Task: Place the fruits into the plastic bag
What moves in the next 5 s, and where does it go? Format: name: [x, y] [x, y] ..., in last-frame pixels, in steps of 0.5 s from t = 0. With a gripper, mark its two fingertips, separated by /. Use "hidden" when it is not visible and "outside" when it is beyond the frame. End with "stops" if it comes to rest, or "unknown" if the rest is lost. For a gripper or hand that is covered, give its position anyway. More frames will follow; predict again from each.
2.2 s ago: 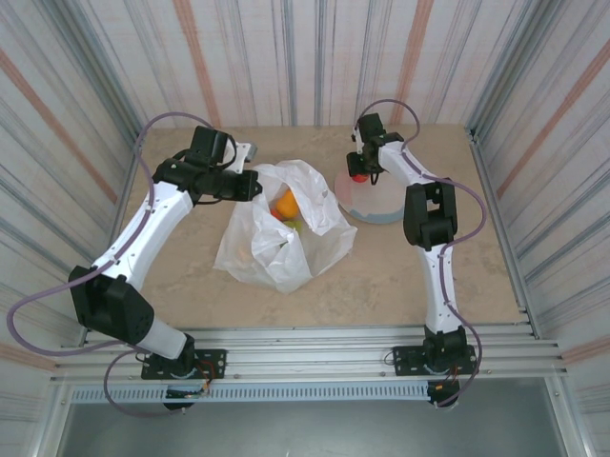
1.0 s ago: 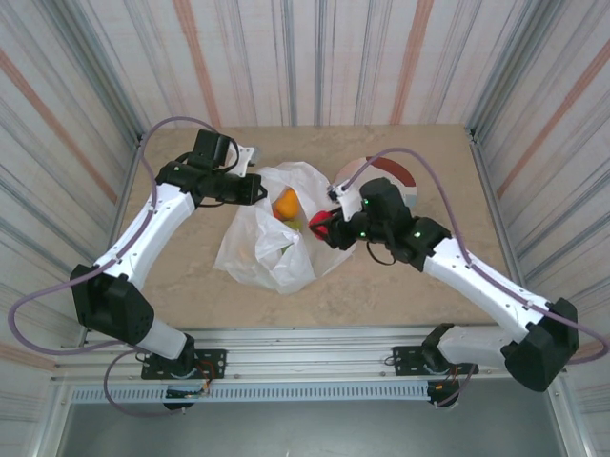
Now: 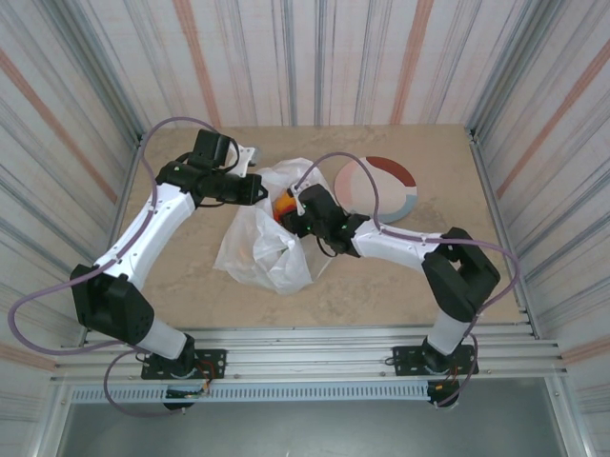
robot's left gripper: [267, 193]/[267, 193] [267, 193]/[267, 193] [267, 193]/[267, 193] [265, 192]/[265, 192] [264, 192]/[266, 192] [264, 192]/[266, 192] [242, 186]/[271, 190] [247, 195]/[275, 216] [290, 213]/[298, 251] [307, 222]/[306, 243] [300, 232]/[300, 232]
robot's right gripper: [281, 215]/[297, 208] [269, 210]/[290, 205] [267, 209]/[293, 201] [272, 216]/[297, 202] [309, 223]/[333, 204] [319, 230]/[342, 213] [323, 216]/[324, 216] [319, 214]/[319, 214] [319, 213]/[319, 213] [321, 213]/[322, 213] [331, 203]/[331, 203]

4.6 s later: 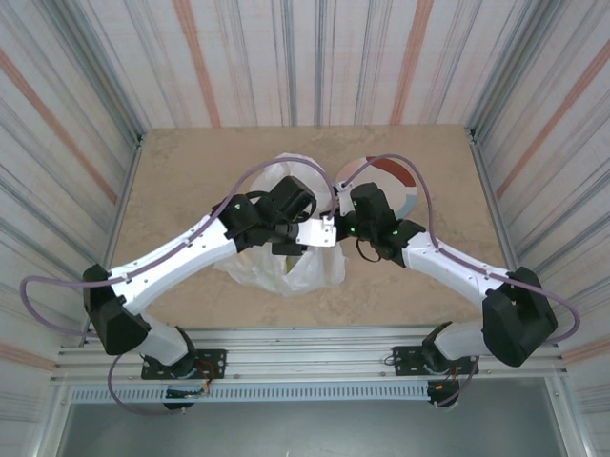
red apple: hidden [281, 209] [303, 211] [295, 198] [288, 189] [286, 192] [284, 196] [297, 204] [302, 206] stops
white plastic bag: [283, 231] [285, 226] [282, 207] [284, 200] [286, 196] [288, 197] [290, 198] [297, 198] stops
robot's left gripper: [307, 226]/[306, 240] [297, 226]/[297, 226] [256, 177]/[256, 177] [234, 155]/[234, 155] [250, 180]/[250, 180] [260, 176]/[260, 176] [272, 175]/[274, 176] [254, 174]/[278, 197] [224, 180]/[252, 202] [185, 205]/[220, 200] [167, 221]/[202, 211]
robot's right gripper: [322, 214]/[322, 214] [332, 201]/[332, 201] [327, 160]/[327, 160] [335, 131]/[335, 131] [321, 150]/[321, 150] [322, 136]/[322, 136] [321, 135]/[322, 135] [317, 139]/[337, 137] [370, 128]/[402, 125] [404, 186]/[439, 190] [414, 213]/[449, 220]

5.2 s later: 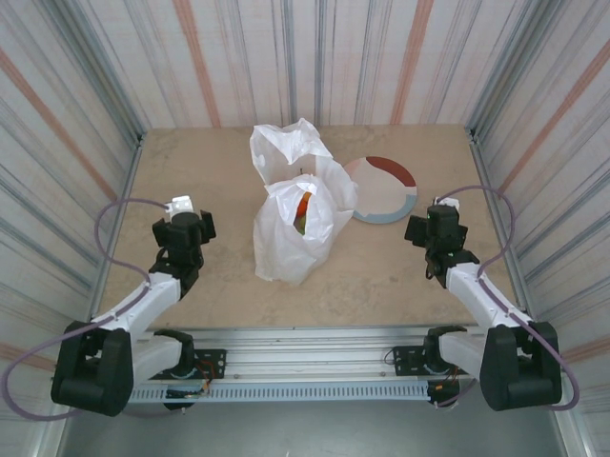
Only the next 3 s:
robot's left gripper: [165, 219]/[200, 211] [168, 220]/[201, 214] [179, 212]/[212, 210] stops
robot's right gripper: [417, 219]/[452, 226] [414, 221]/[447, 228] [413, 210]/[446, 216] stops

